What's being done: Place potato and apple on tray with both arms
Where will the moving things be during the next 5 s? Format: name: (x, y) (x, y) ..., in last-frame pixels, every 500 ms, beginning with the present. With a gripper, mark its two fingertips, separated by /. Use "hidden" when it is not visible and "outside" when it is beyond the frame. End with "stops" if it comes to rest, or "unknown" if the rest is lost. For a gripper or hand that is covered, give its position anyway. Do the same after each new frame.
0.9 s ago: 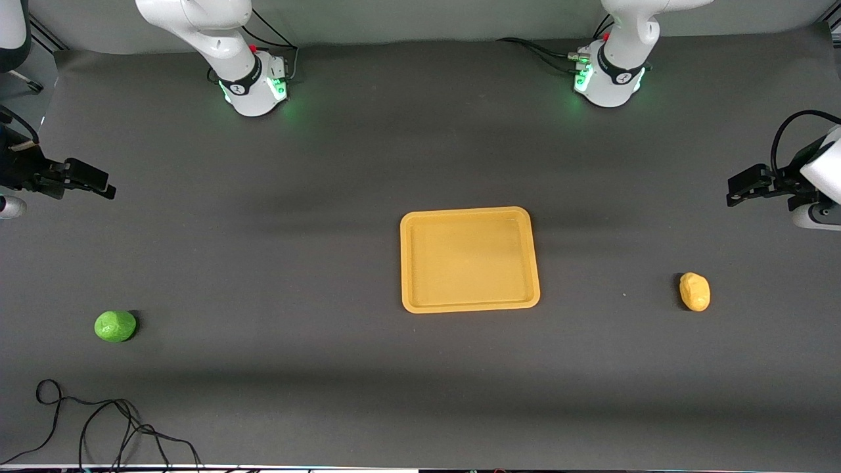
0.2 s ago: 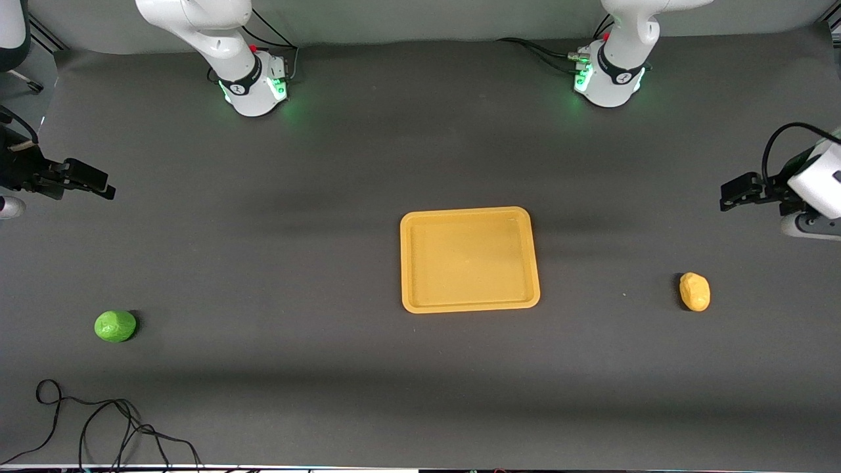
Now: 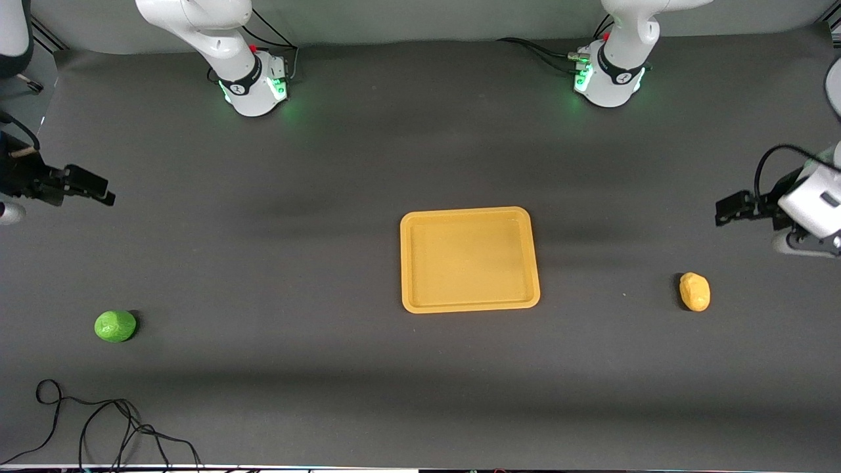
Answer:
green apple: (116, 326) (116, 326) (116, 326) (116, 326) (116, 326) (115, 326) (102, 326) (39, 279) (80, 226) (189, 226) (350, 221)
yellow potato: (694, 292) (694, 292) (694, 292) (695, 294) (649, 281) (544, 248) hidden (514, 246) stops
robot's left gripper: (720, 220)/(773, 224) (707, 257)/(752, 261) (684, 283)/(721, 287) (683, 284)/(705, 288) (651, 277)/(673, 277) (529, 240)/(552, 240) (496, 237)/(518, 238) (503, 239)/(524, 240) (502, 243)/(536, 243) (613, 234)/(657, 234) (723, 213)/(779, 219)
robot's right gripper: (64, 201)/(111, 201) (8, 249)/(53, 248) (8, 291)/(51, 288) (71, 317)/(106, 315) (87, 321)/(120, 320) (100, 325)/(132, 323) (95, 329)/(119, 326) (25, 277)/(54, 273) (70, 220)/(100, 215) (167, 229)/(197, 227) (337, 229)/(369, 231)

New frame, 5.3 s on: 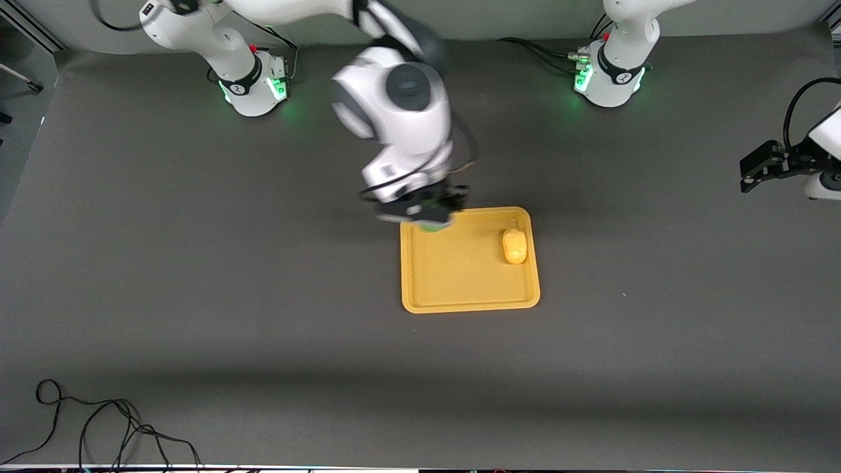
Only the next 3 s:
green apple: (435, 218) (466, 229) (463, 248) stops
robot's left gripper: (745, 188)/(807, 194) (743, 189)/(802, 195) (735, 190)/(794, 196) (735, 192)/(792, 198) (735, 194)/(790, 200) (732, 194)/(788, 201) (738, 197)/(794, 203)
robot's right gripper: (418, 210)/(448, 214) (453, 224)/(479, 229) (451, 247)/(475, 251) (443, 240)/(480, 247) (359, 200)/(406, 208) (198, 196)/(249, 203) (71, 196)/(120, 202)

